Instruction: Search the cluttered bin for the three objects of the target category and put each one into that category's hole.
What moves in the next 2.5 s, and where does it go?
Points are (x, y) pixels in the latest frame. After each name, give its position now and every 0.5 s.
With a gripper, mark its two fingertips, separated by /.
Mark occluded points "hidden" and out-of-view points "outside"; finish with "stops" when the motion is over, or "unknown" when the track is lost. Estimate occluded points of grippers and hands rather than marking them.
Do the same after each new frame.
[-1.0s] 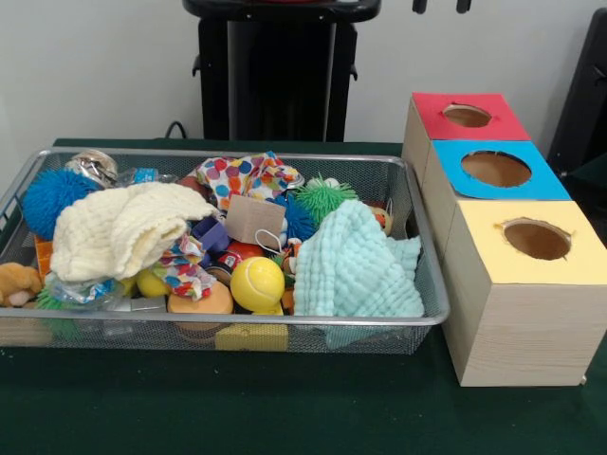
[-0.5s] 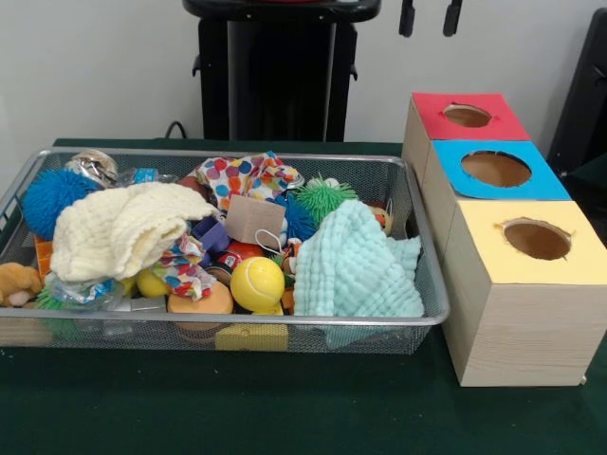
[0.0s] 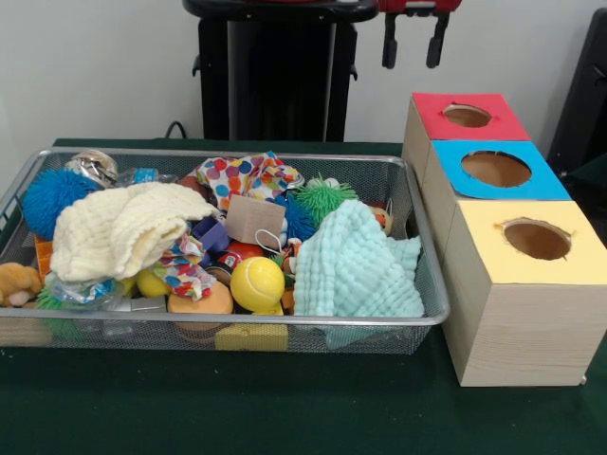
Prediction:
gripper: (422, 67)/(391, 67) (424, 73)/(394, 75) (429, 77)/(398, 80) (425, 87)/(394, 91) (423, 95)/(393, 99) (418, 101)/(388, 106)

